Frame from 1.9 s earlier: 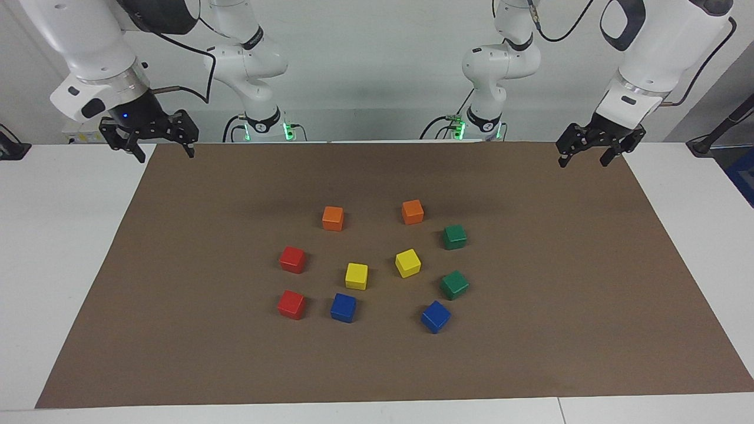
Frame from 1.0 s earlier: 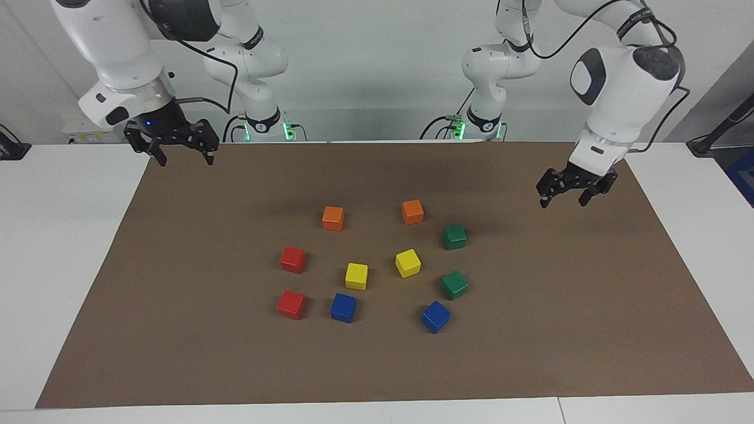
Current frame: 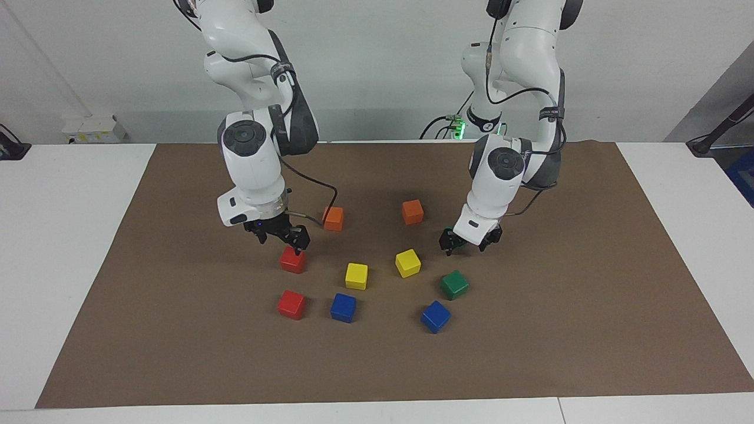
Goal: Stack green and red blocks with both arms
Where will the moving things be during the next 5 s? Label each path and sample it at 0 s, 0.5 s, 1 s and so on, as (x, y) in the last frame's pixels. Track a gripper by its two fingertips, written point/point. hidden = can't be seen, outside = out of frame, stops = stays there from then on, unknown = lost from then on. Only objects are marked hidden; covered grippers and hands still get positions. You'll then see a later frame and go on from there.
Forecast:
red cube: (292, 259) (292, 259) (292, 259) (293, 260) (290, 260) (223, 243) (204, 255) (200, 264) stops
green cube: (454, 237) (456, 237) (460, 236) (506, 243) (552, 256) (559, 259) stops
robot's left gripper: (449, 255)/(480, 251) (444, 251)/(473, 245) (449, 249)/(467, 244) (490, 254)/(507, 249) (545, 266)/(563, 263) (547, 269)/(564, 267) (550, 268)/(568, 268) (547, 268)/(579, 268) (508, 271)/(537, 257) (464, 295)/(490, 277) (457, 301)/(481, 283)
robot's right gripper: (265, 242)/(297, 253) (283, 254)/(313, 265) (280, 257)/(310, 267) (283, 260)/(308, 267) (285, 261)/(303, 266) (218, 241)/(238, 242) (192, 256)/(212, 257) (193, 267)/(212, 268) (177, 264)/(212, 264) (189, 256)/(229, 259) (258, 284)/(295, 291)

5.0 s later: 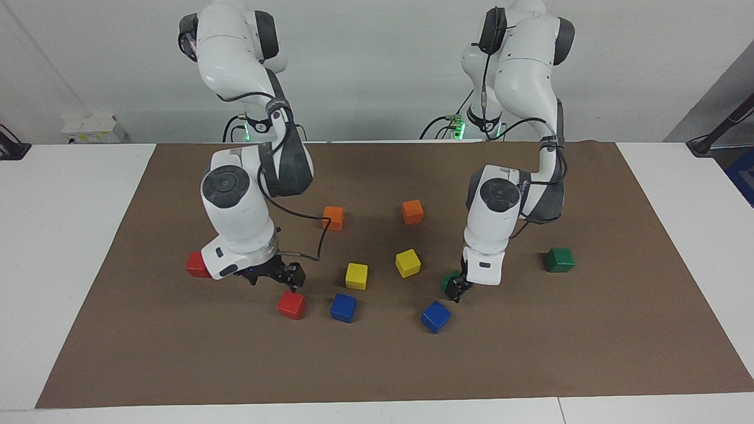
red cube: (291, 304) (291, 304) (291, 304) (290, 305) (280, 300) (223, 269) (194, 259) stops
green cube: (455, 285) (455, 285) (457, 285) (463, 277) (570, 243) (575, 246) (573, 251) stops
robot's left gripper: (458, 301)/(482, 283) (453, 301)/(476, 283) (447, 300)/(470, 283) (456, 289)/(470, 279) (562, 247)/(582, 244) (561, 255)/(580, 254) (561, 257)/(580, 256) (562, 259)/(580, 258) (560, 260)/(578, 259) (555, 259)/(583, 258) (569, 233)/(603, 231)
robot's right gripper: (254, 282)/(291, 289) (270, 302)/(306, 308) (274, 308)/(308, 314) (278, 310)/(305, 315) (275, 306)/(295, 309) (208, 271)/(230, 272) (189, 270)/(210, 271) (183, 271)/(203, 272) (184, 272)/(204, 273) (184, 271)/(204, 272) (179, 266)/(212, 269)

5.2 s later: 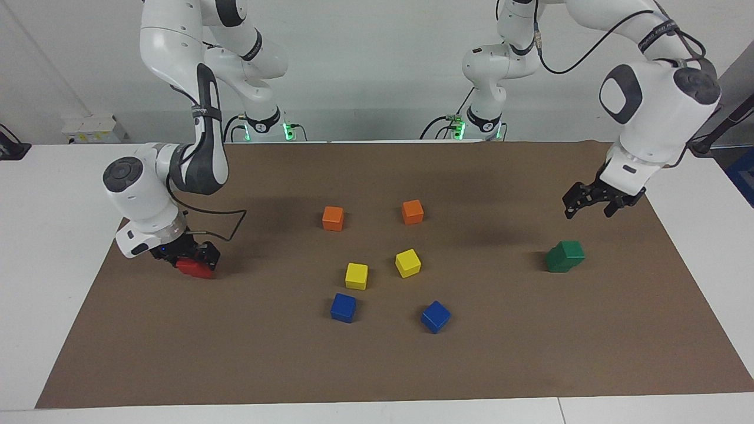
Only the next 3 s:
robot's left gripper: (571, 214)/(607, 212) (569, 182)/(606, 179) (570, 182)/(606, 179) (573, 174)/(610, 171) (577, 166)/(615, 163) stops
robot's right gripper: (178, 265)/(212, 268) (163, 234)/(203, 234) (159, 176)/(201, 174) (155, 164)/(198, 162) stops

